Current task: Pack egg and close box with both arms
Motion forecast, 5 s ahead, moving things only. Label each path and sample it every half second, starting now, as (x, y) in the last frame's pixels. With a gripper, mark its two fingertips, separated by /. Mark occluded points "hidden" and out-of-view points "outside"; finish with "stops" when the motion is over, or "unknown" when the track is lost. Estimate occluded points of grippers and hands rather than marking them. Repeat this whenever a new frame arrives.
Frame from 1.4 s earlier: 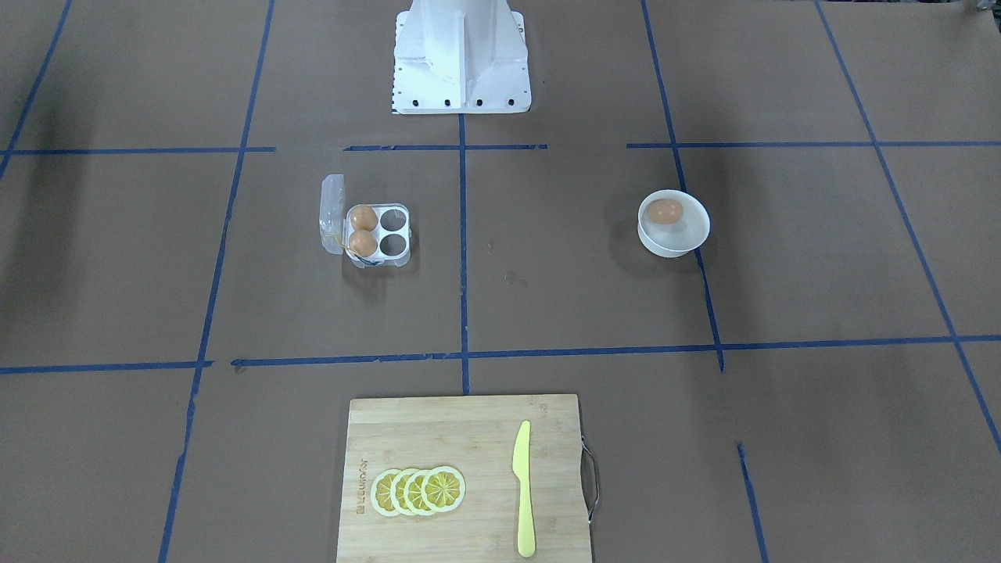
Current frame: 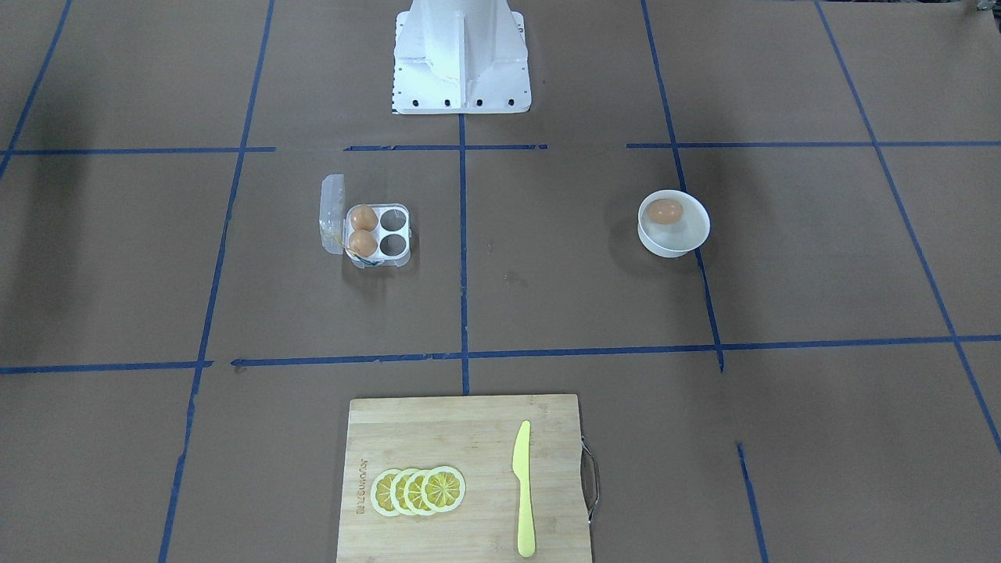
robot's left gripper: outside outside outside (921, 273)/(854, 248) (762, 248)/(707, 224) (707, 232)/(659, 206) (703, 230)/(662, 202) (700, 231)/(663, 203) (694, 231)/(660, 204) stops

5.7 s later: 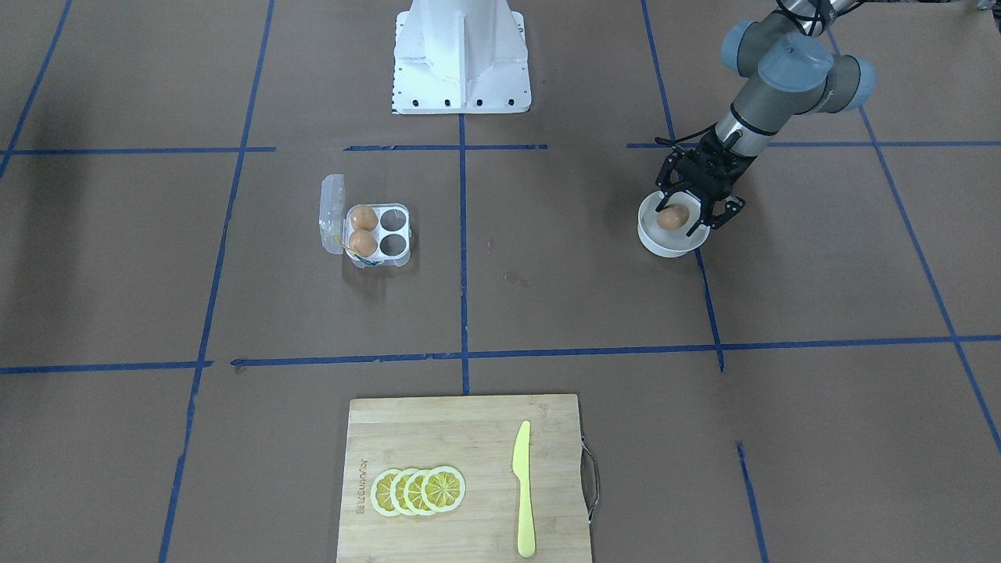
brown egg: (673, 217) (670, 218) (667, 219) (640, 211) (589, 202) (517, 192) (451, 185) (423, 199) (404, 206) (395, 205) (386, 204)
robot's left gripper: (687, 234)/(660, 211) (686, 234)/(660, 213) (675, 230)/(655, 214) (652, 224)/(632, 206) (599, 217)/(580, 194) (496, 206)/(476, 181) (440, 203)/(419, 180) (421, 213)/(400, 192) (409, 223)/(390, 203) (397, 222)/(379, 202) (392, 217)/(375, 198)

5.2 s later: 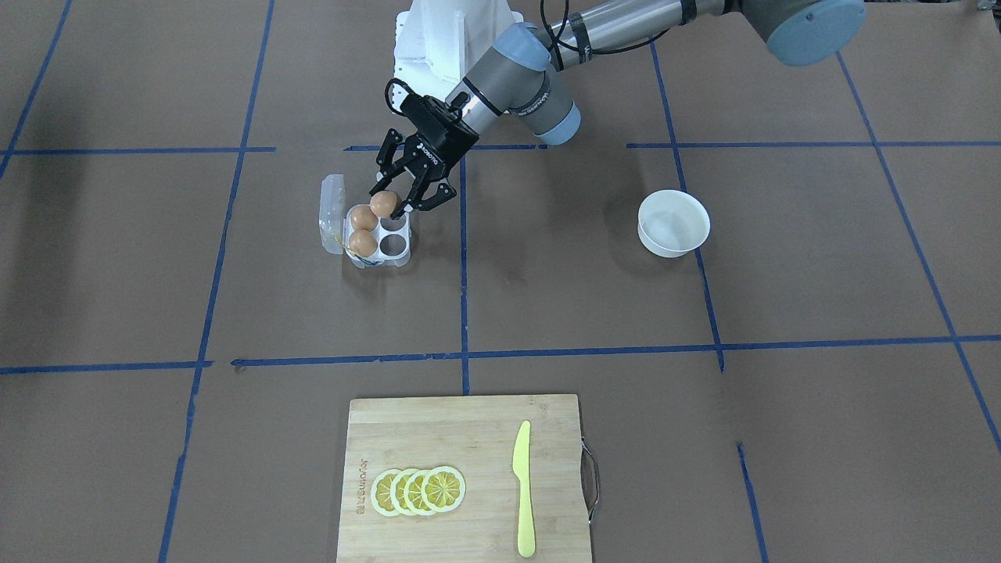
robot's left gripper: (391, 217)/(374, 197) (390, 217)/(371, 196) (390, 218)/(370, 195) (384, 209)/(362, 181) (399, 198)/(368, 161) (504, 221)/(457, 186) (698, 253)/(631, 238) (933, 249)/(854, 252) outside outside outside
robot's right gripper: outside outside outside outside outside outside outside outside outside outside (169, 213)/(106, 219)

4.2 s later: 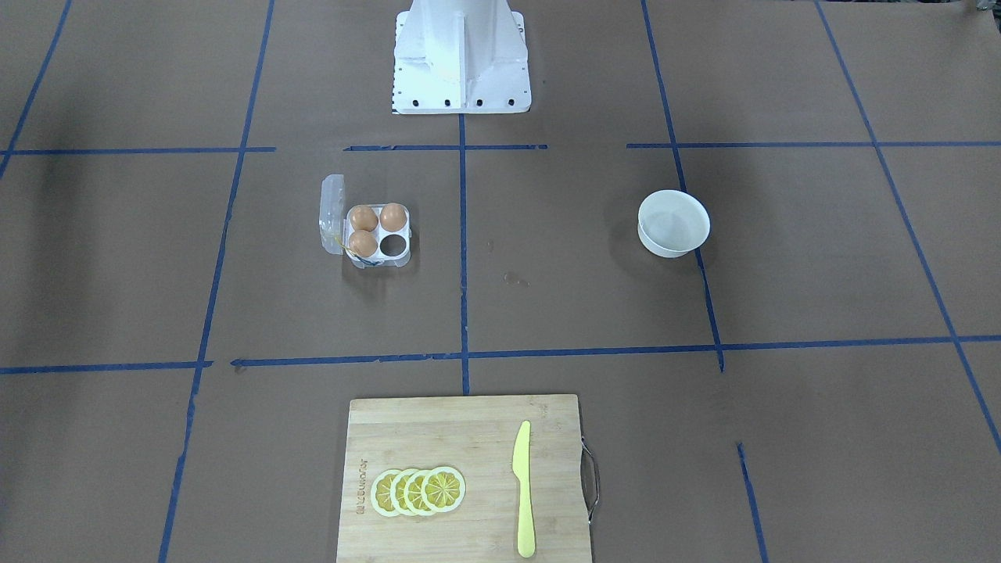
robot's right gripper: outside (53, 201)/outside (219, 215)/(158, 220) (342, 215)/(287, 220) (414, 195)/(357, 202) (386, 204)/(325, 208) (289, 232)/(223, 238) (74, 246)/outside outside outside outside

